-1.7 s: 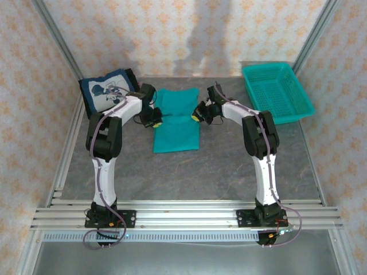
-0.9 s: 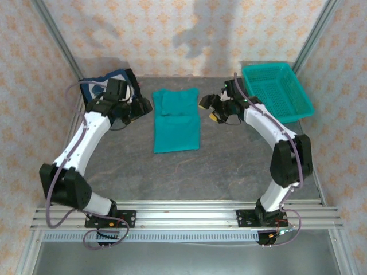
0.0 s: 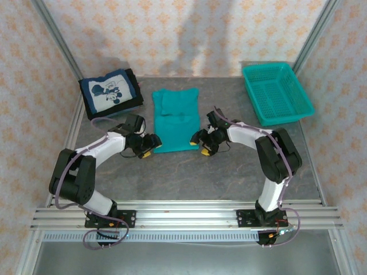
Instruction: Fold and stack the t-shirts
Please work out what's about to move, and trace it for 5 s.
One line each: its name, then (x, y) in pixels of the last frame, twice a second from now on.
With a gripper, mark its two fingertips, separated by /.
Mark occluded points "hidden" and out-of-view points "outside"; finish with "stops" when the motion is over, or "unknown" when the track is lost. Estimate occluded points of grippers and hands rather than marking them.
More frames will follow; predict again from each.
teal t-shirt with SHINE print: (176, 120) (176, 119) (176, 118) (177, 119) (179, 131) (178, 143) (178, 141) (179, 139) (179, 138) (181, 136) (178, 132)
robot's left gripper: (150, 152)/(160, 145) (153, 155)/(162, 149) (157, 151)/(160, 149) (157, 144)/(157, 144) (155, 164)/(155, 164) (150, 170)/(150, 170) (155, 153)/(155, 153) (153, 139)/(153, 139) (153, 130)/(153, 130) (155, 124)/(155, 124) (146, 104)/(160, 94)
robot's right gripper: (192, 144)/(202, 152) (193, 145)/(199, 151) (192, 143)/(193, 144) (195, 147)/(195, 147) (196, 164)/(196, 164) (196, 173)/(196, 173) (199, 155)/(199, 155) (200, 138)/(200, 138) (199, 129)/(199, 129) (198, 121)/(199, 122) (195, 99)/(204, 106)

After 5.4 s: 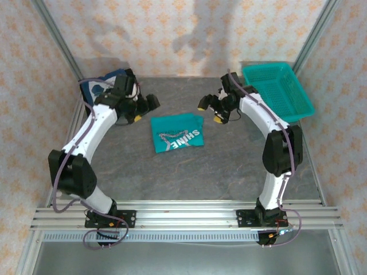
teal t-shirt with SHINE print: (178, 132) (178, 132) (178, 132) (179, 129) (171, 107) (155, 85) (135, 73) (121, 69) (114, 74) (110, 85) (108, 87)
robot's left gripper: (141, 115)/(157, 106) (144, 140)/(160, 131) (155, 135)/(169, 130) (167, 131)/(168, 131) (164, 99)/(165, 99) (150, 77)/(150, 77) (127, 67)/(128, 67) (114, 64)/(115, 64) (102, 64)/(102, 64) (95, 83)/(99, 82) (80, 88)/(96, 78)
robot's right gripper: (200, 110)/(213, 119) (192, 127)/(207, 134) (195, 127)/(210, 135) (197, 124)/(212, 131) (199, 120)/(215, 129) (199, 117)/(214, 126) (199, 116)/(213, 126) (197, 116)/(211, 127) (195, 115)/(209, 126) (192, 111)/(206, 122) (191, 110)/(205, 121)

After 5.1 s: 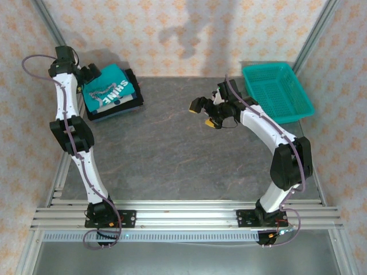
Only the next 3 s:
robot's left gripper: (80, 86)/(96, 75) (66, 69)/(83, 55) (74, 92)/(94, 79) (95, 149)/(115, 140) (99, 138)/(119, 131) (108, 131)/(128, 128) (109, 130)/(129, 128)
robot's right gripper: (191, 111)/(205, 122) (194, 110)/(209, 120) (224, 115)/(242, 123) (252, 143)/(271, 153) (254, 133)/(273, 141) (253, 127)/(272, 134) (253, 126)/(272, 133)

